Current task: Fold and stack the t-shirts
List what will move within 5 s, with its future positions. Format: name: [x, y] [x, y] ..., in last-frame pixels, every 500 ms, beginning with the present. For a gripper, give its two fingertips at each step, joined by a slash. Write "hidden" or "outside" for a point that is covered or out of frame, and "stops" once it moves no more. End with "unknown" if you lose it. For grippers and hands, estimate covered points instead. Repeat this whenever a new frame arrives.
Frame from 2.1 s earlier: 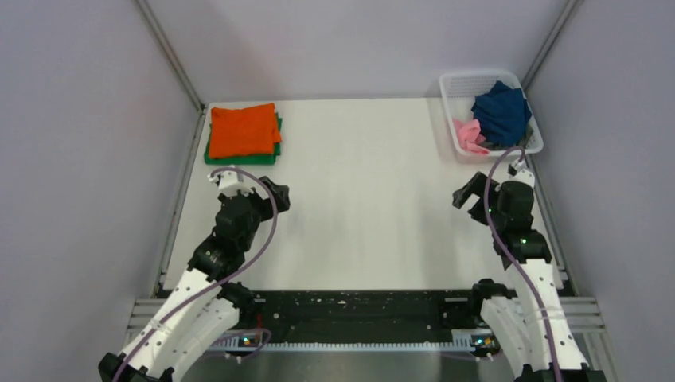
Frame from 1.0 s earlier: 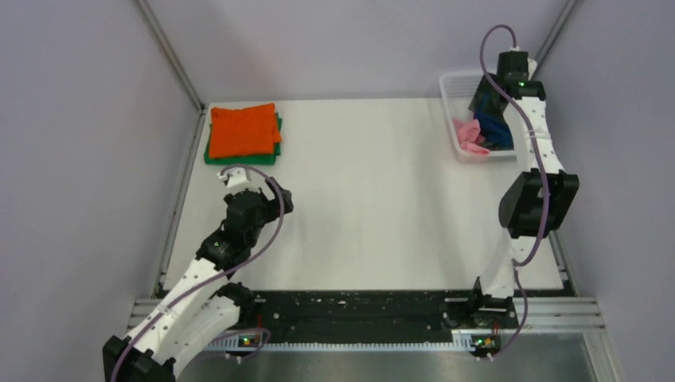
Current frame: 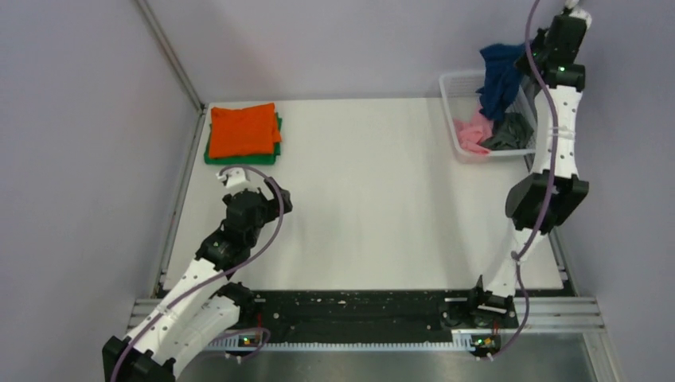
blue printed t-shirt: [501, 81] [438, 80] [361, 212] [366, 211] [367, 211] [366, 211] [361, 207] [351, 196] [355, 218] [351, 218] [350, 216]
robot's left gripper: [260, 203]/[287, 192] [262, 203]/[290, 193] [253, 206]/[279, 193] [298, 241]/[321, 233] [326, 234]/[333, 232] [328, 228]/[328, 228] [310, 214]/[310, 214] [236, 181]/[236, 181] [237, 158]/[237, 158] [261, 173]/[288, 164] [304, 233]/[331, 227]
robot's right gripper: [519, 60]/[519, 60] [438, 16]/[438, 16] [396, 180]/[417, 188] [396, 183]/[423, 181] [361, 224]/[380, 206] [354, 220]/[360, 213] [387, 181]/[387, 181] [468, 137]/[468, 137] [473, 125]/[473, 125] [414, 169]/[445, 173] [416, 193]/[446, 198]

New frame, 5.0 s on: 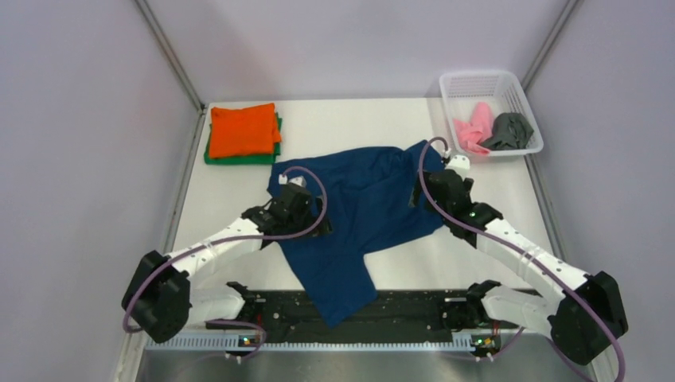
blue printed t-shirt: [350, 216] [354, 206] [356, 198] [354, 196] [357, 191] [362, 187] [365, 213] [352, 236] [341, 207] [343, 205] [352, 215]
robot's left gripper: [304, 234]/[331, 228] [315, 215]/[341, 206] [296, 216]/[323, 207] [294, 272]/[321, 266] [327, 249]/[327, 249] [272, 179]/[272, 179] [225, 159]/[225, 159] [241, 133]/[241, 133] [257, 131]/[257, 131] [211, 136]/[211, 136] [245, 97]/[245, 97]
robot's right gripper: [416, 193]/[446, 199] [436, 202]/[463, 215] [440, 209]/[464, 222] [433, 212]/[448, 220] [432, 207]/[432, 207] [455, 157]/[455, 157] [508, 142]/[508, 142] [491, 152]/[491, 152] [479, 159]/[479, 159] [495, 171]/[495, 171] [490, 159]/[490, 159]

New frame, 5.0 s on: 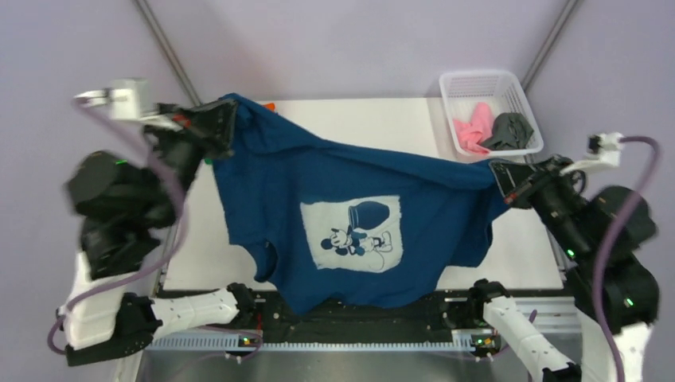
blue printed t-shirt: [351, 214] [362, 234] [361, 221] [361, 218] [361, 218] [361, 217] [363, 217] [362, 216] stops
robot's left gripper: [240, 97]/[240, 97] [291, 147]/[291, 147] [289, 117]/[306, 114] [292, 165]/[319, 158] [298, 208]/[324, 201] [296, 207]/[323, 200] [298, 165]/[320, 156] [298, 159]/[309, 154] [311, 150]/[311, 150] [325, 121]/[325, 121] [315, 125]/[337, 114]
robot's right gripper: [493, 159]/[493, 159] [446, 190]/[446, 190] [433, 154]/[444, 158] [403, 164]/[429, 168] [394, 151]/[418, 156] [405, 130]/[431, 134] [398, 193]/[423, 196] [402, 204]/[427, 207] [405, 204]/[430, 208] stops

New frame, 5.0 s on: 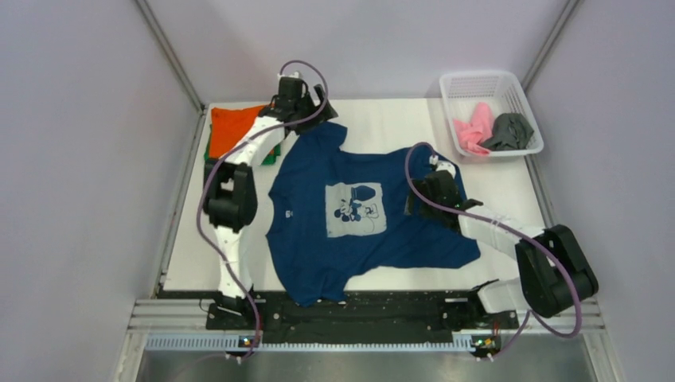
robot's left gripper: [313, 126]/[335, 114] [291, 219]/[317, 210] [288, 191]/[312, 180] [285, 184]/[308, 171] [284, 184]/[307, 171] [285, 186]/[308, 173] [293, 232]/[321, 223] [284, 265]/[306, 251] [282, 260]/[282, 260] [266, 262]/[277, 256] [276, 231]/[304, 220]
robot's right gripper: [408, 206]/[434, 210] [412, 213]/[438, 217] [406, 193]/[433, 197] [388, 156]/[414, 158] [416, 151]/[442, 154] [416, 139]/[442, 141] [354, 221]/[374, 215] [322, 279]/[333, 275] [319, 288]/[319, 288] [328, 297]/[341, 292] [360, 230]/[389, 226]

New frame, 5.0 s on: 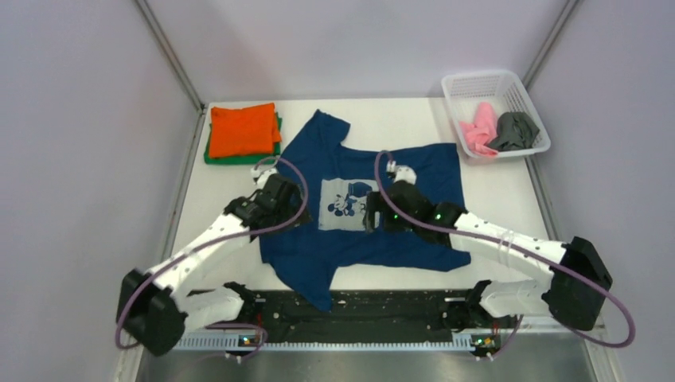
blue printed t-shirt: [356, 211] [357, 209] [360, 196] [363, 186] [363, 186] [363, 186] [363, 187] [363, 188] stops
robot's left gripper: [278, 228]/[307, 218] [298, 180]/[322, 171] [308, 153]/[330, 143] [308, 194]/[338, 189] [297, 278]/[321, 278] [306, 284]/[312, 283] [313, 280]/[313, 280] [311, 297]/[311, 297] [311, 296]/[311, 296] [314, 292]/[314, 292] [315, 291]/[315, 291]
robot's right gripper: [366, 222]/[394, 220] [398, 173]/[423, 178] [402, 149]/[426, 155] [424, 176]/[451, 185] [442, 215]/[468, 230] [449, 219]/[474, 238] [456, 225]/[472, 238] [461, 228]/[467, 234] [464, 226]/[464, 226] [465, 228]/[465, 228] [468, 239]/[468, 239]

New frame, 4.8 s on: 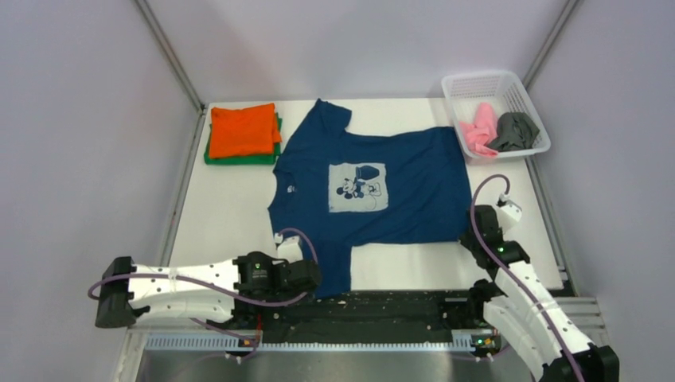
blue printed t-shirt: [364, 195] [366, 187] [367, 178] [367, 174] [367, 169] [367, 166] [366, 167] [365, 199] [366, 222] stops
robot's left gripper: [311, 298]/[311, 298] [330, 253]/[330, 253] [322, 185]/[322, 185] [317, 152]/[317, 152] [311, 137]/[311, 137] [297, 142]/[320, 132] [305, 196]/[327, 184] [296, 237]/[318, 224] [288, 267]/[309, 252] [284, 250]/[308, 236] [282, 250]/[307, 236]
robot's right gripper: [469, 236]/[469, 236] [465, 231]/[465, 231] [461, 193]/[461, 193] [466, 180]/[466, 180] [465, 171]/[465, 171] [443, 162]/[469, 175] [409, 183]/[435, 191] [416, 221]/[441, 230] [422, 248]/[445, 262] [428, 230]/[452, 244] [433, 225]/[457, 240]

